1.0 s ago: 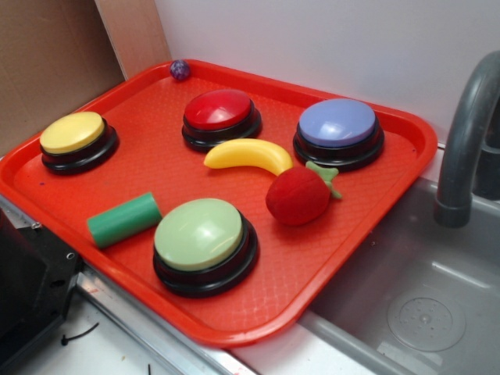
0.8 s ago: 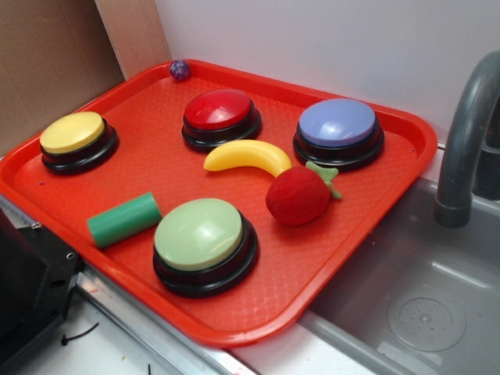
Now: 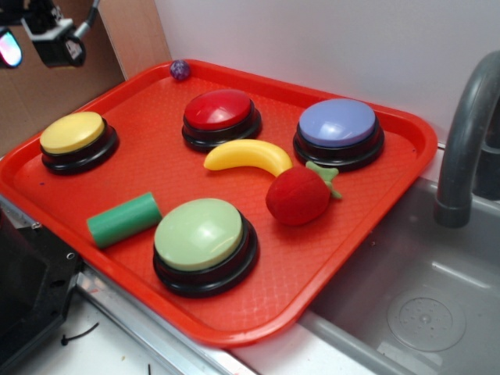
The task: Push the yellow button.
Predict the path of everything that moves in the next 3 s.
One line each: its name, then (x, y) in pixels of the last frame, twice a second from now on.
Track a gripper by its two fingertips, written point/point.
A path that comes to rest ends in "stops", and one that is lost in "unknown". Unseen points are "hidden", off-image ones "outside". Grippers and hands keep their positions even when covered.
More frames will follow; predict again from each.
robot's right gripper: (20, 70)/(73, 68) (45, 122)/(92, 128) (58, 117)/(103, 124) (37, 71)/(83, 75) (30, 53)/(76, 58) (22, 39)/(70, 42) (16, 32)/(66, 35)

